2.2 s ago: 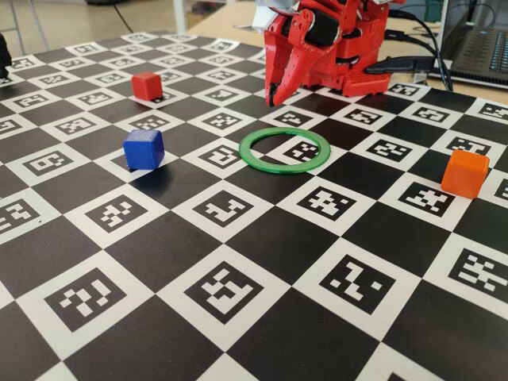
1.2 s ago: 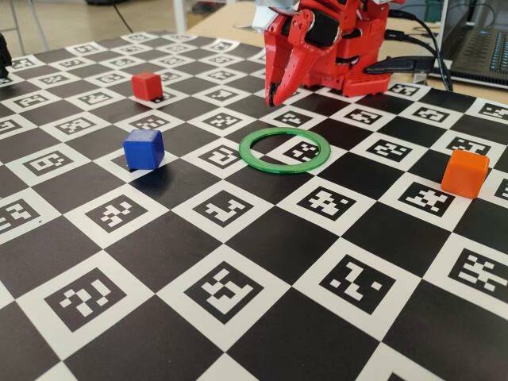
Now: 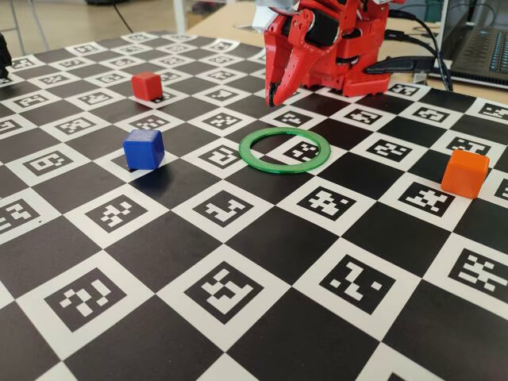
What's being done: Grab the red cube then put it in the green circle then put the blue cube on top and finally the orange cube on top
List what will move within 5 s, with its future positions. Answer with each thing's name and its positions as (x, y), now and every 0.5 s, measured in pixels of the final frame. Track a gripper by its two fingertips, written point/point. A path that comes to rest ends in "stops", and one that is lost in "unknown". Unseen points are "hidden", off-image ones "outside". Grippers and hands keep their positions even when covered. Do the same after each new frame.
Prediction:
red robot gripper: (274, 106)/(270, 105) (274, 106)/(270, 105) outside outside outside outside outside (108, 29)/(161, 25) (120, 71)/(168, 62) (123, 90)/(168, 79) (123, 100)/(167, 88)

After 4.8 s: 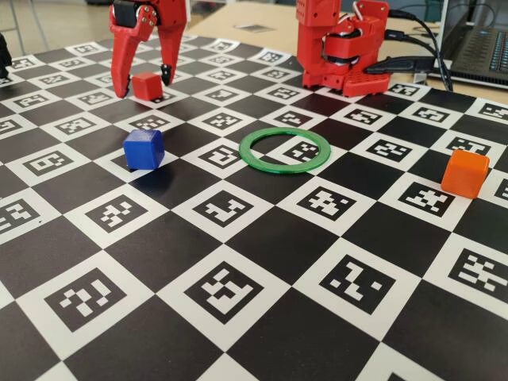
red cube: (147, 86) (147, 86) (147, 86) (147, 86) (147, 80) (153, 34) (175, 1) (215, 4) (268, 46) (281, 70) (295, 94)
red robot gripper: (122, 98)/(167, 86) (125, 105)/(168, 90) (117, 104)/(162, 91) (113, 103)/(160, 90) (131, 95)/(157, 85) (139, 49)/(164, 42) (156, 13)/(185, 8) (193, 21)/(224, 14) (247, 68)/(279, 55) (263, 91)/(290, 76) (279, 114)/(302, 98)

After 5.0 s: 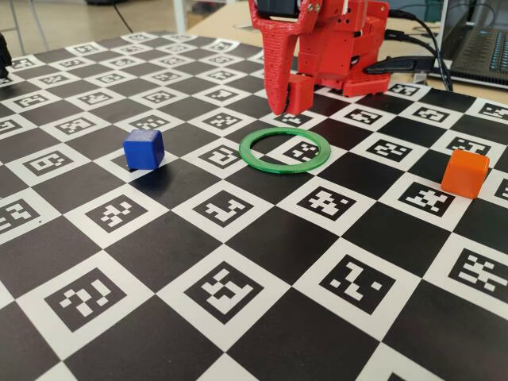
red cube: (295, 94) (291, 102) (292, 120) (283, 125) (282, 129) (282, 134) stops
red robot gripper: (279, 114)/(302, 98) (271, 121)/(299, 106) (275, 140)/(300, 123) (267, 145)/(292, 128) (266, 150)/(291, 132) (267, 154)/(292, 137) (271, 155)/(295, 137) (271, 155)/(295, 137) (253, 117)/(287, 102) (236, 79)/(278, 67) (197, 64)/(251, 53)

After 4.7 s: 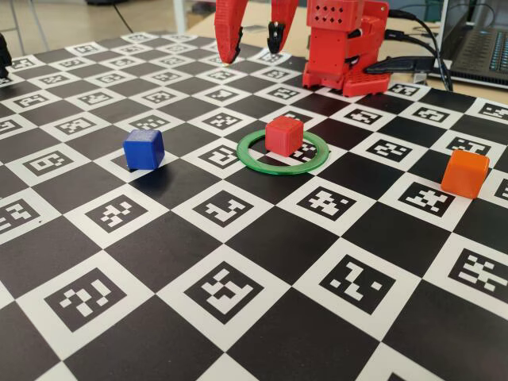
red robot gripper: (229, 64)/(275, 53) (175, 64)/(235, 53) (120, 64)/(194, 53) (112, 103)/(185, 86) (103, 142)/(176, 118) (97, 174)/(169, 145) (97, 176)/(167, 146) (117, 180)/(169, 144) (124, 174)/(163, 137) (122, 172)/(159, 135) (117, 178)/(155, 140)

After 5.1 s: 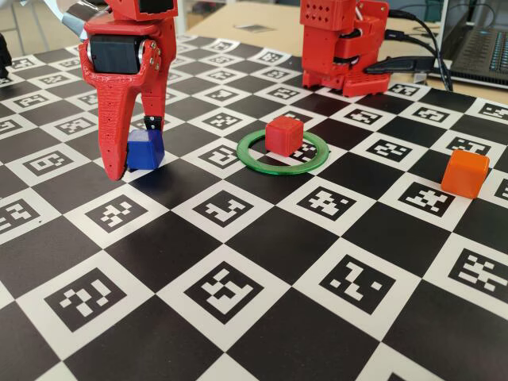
blue cube: (144, 149) (144, 148) (164, 100) (188, 54) (229, 28) (252, 43) (276, 59) (289, 75) (295, 90) (291, 97) (285, 101)
red robot gripper: (116, 179)/(154, 141) (139, 164)/(153, 141) (156, 114)/(174, 93) (177, 66)/(200, 47) (215, 36)/(242, 21) (239, 51)/(267, 36) (263, 67)/(292, 52) (278, 84)/(303, 68) (286, 101)/(306, 83) (283, 108)/(301, 89) (275, 113)/(296, 94)

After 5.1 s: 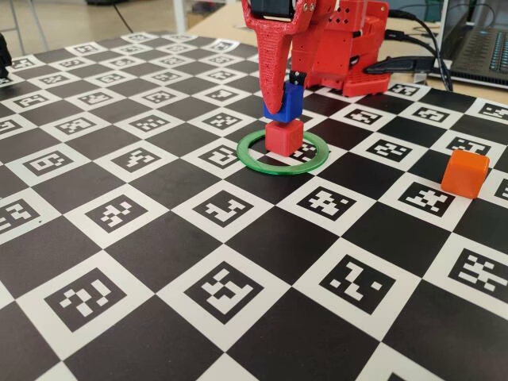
red robot gripper: (274, 113)/(295, 94) (275, 116)/(297, 97) (275, 120)/(297, 99) (273, 121)/(296, 101) (266, 115)/(300, 93) (274, 70)/(319, 55) (329, 42)/(370, 34) (452, 66)/(469, 57) (494, 108)/(504, 91) (479, 145)/(491, 120) (448, 176)/(468, 146)

